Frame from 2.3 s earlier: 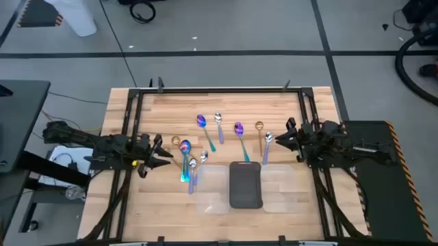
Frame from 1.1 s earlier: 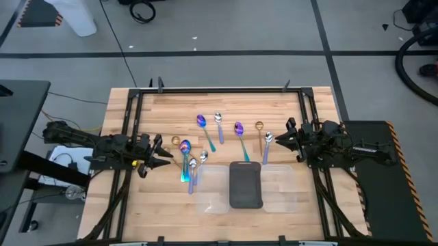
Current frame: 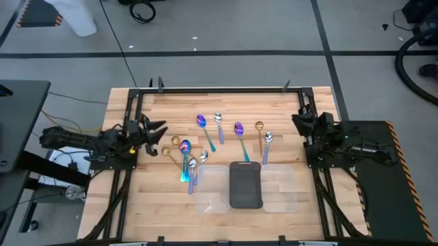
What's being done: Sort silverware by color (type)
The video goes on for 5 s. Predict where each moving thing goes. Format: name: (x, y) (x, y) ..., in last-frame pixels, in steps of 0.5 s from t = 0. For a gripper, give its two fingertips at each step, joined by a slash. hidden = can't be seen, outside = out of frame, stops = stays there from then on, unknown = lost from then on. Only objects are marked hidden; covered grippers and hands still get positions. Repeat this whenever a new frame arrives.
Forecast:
robot's left gripper: (166, 120)/(167, 126) (165, 106)/(168, 110) (164, 94)/(168, 97) (171, 99)/(174, 103) (172, 103)/(176, 107) (172, 103)/(176, 107) (172, 103)/(176, 107) (174, 106)/(177, 110) stops
robot's right gripper: (292, 117)/(292, 114) (280, 110)/(281, 108) (265, 115)/(266, 113) (261, 125)/(263, 124) (254, 133)/(258, 130) (241, 140)/(247, 137) (241, 142)/(246, 138) (241, 142)/(245, 139) stops

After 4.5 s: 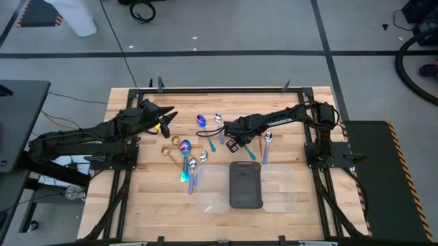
iridescent purple spoon: (243, 141) (243, 141) (240, 140) (234, 137) (229, 134) (229, 149) (240, 172) (245, 181) stops
robot's left gripper: (175, 108)/(178, 112) (175, 108)/(178, 112) (174, 108)/(178, 113) (174, 109)/(178, 113) (174, 109)/(178, 113) (175, 109)/(178, 114) (175, 109)/(178, 114) (177, 114)/(180, 118) (180, 123)/(182, 128) (181, 131)/(182, 135) (181, 131)/(182, 136)
robot's right gripper: (241, 141)/(242, 140) (241, 141)/(242, 140) (242, 142)/(242, 141) (238, 137)/(239, 137) (230, 132)/(231, 131) (227, 150)/(227, 150) (240, 172)/(240, 171) (243, 178)/(244, 178) (242, 181)/(245, 179) (242, 155)/(245, 152) (248, 138)/(252, 135)

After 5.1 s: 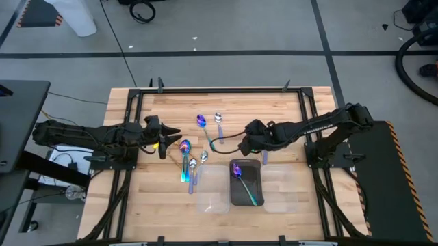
gold spoon: (260, 135) (260, 135) (260, 135) (260, 135) (261, 135) (260, 135) (255, 138) (258, 162) (270, 177) (274, 184) (273, 185)
robot's left gripper: (181, 131)/(182, 136) (180, 129)/(182, 133) (180, 128)/(183, 132) (185, 134)/(188, 138) (187, 144)/(189, 149) (188, 160)/(190, 164) (187, 159)/(190, 164) (188, 160)/(190, 165) (189, 161)/(191, 165) (191, 157)/(193, 161) (191, 157)/(193, 161)
robot's right gripper: (248, 137)/(252, 134) (261, 138)/(264, 136) (260, 136)/(264, 134) (259, 139)/(263, 137) (260, 140)/(261, 139) (258, 139)/(258, 139) (255, 138)/(255, 138) (261, 168)/(261, 168) (276, 184)/(276, 183) (276, 187)/(276, 187) (275, 188)/(276, 188)

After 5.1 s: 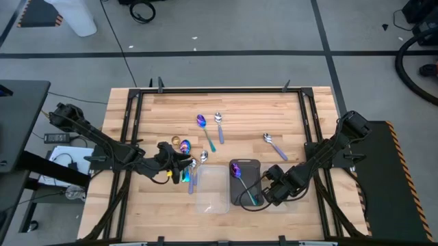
robot's left gripper: (191, 157)/(193, 161) (187, 158)/(190, 165) (177, 158)/(182, 162) (179, 160)/(184, 163) (181, 158)/(186, 161) (181, 155)/(186, 157) (179, 157)/(184, 159) (180, 158)/(181, 158) (182, 158)/(182, 159) (182, 156)/(183, 156) (193, 155)/(194, 155)
robot's right gripper: (275, 188)/(276, 188) (271, 187)/(275, 184) (260, 164)/(262, 159) (246, 164)/(248, 159) (245, 152)/(246, 148) (245, 147)/(246, 143) (246, 145)/(247, 141) (246, 147)/(246, 143) (245, 149)/(246, 145) stops

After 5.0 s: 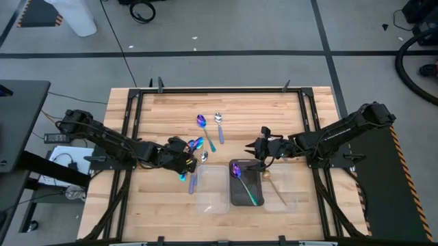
large iridescent blue spoon: (190, 155) (202, 149) (211, 142) (218, 137) (224, 136) (225, 138) (227, 139) (228, 139) (229, 137) (230, 135) (231, 133)
robot's left gripper: (193, 155)/(194, 155) (206, 149)/(206, 150) (213, 146)/(214, 146) (218, 137)/(219, 138) (227, 135)/(227, 137) (228, 138)/(228, 139) (228, 141)/(228, 142) (229, 142)/(229, 144) (230, 141)/(230, 142) (229, 138)/(230, 145) (216, 147)/(217, 155)
robot's right gripper: (245, 150)/(246, 146) (245, 153)/(245, 149) (242, 153)/(242, 149) (237, 153)/(238, 149) (233, 150)/(233, 142) (230, 148)/(229, 140) (223, 153)/(222, 145) (222, 148)/(222, 141) (222, 143)/(222, 142) (223, 141)/(223, 140) (227, 139)/(227, 138)

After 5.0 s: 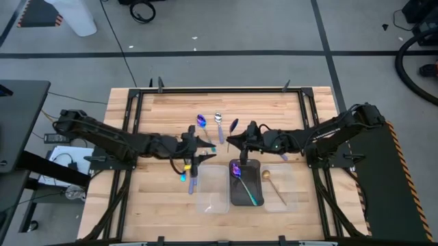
large iridescent blue spoon: (231, 133) (235, 143) (238, 154) (240, 167) (242, 180) stops
robot's left gripper: (215, 147)/(216, 155) (208, 163)/(207, 171) (199, 169)/(198, 177) (192, 170)/(191, 177) (190, 169)/(189, 176) (189, 169)/(188, 176) (187, 165)/(187, 171) (185, 158)/(186, 164) (185, 149)/(187, 154) (184, 155)/(186, 160) (189, 157)/(189, 163)
robot's right gripper: (227, 139)/(227, 138) (232, 151)/(233, 151) (237, 167)/(238, 166) (240, 180)/(241, 179) (246, 186)/(247, 185) (247, 186)/(249, 186) (245, 186)/(250, 183) (245, 175)/(250, 171) (235, 145)/(240, 141) (223, 137)/(228, 133) (227, 138)/(231, 134)

